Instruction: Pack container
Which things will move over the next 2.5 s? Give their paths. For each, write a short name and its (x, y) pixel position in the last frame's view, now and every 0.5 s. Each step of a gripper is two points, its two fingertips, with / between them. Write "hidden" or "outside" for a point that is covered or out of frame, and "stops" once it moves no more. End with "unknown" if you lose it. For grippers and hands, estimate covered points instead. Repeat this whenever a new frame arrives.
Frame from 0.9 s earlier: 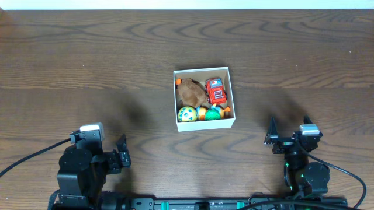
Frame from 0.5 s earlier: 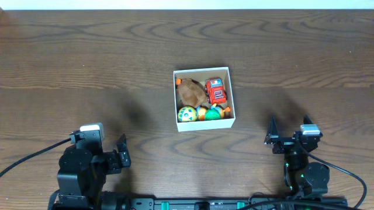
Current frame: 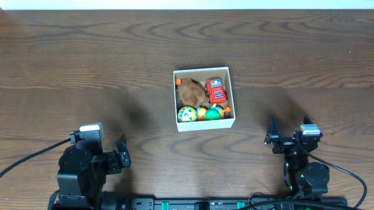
robot's left gripper: (89, 138)/(124, 136) (94, 135)/(125, 131) (95, 120)/(126, 117) stops

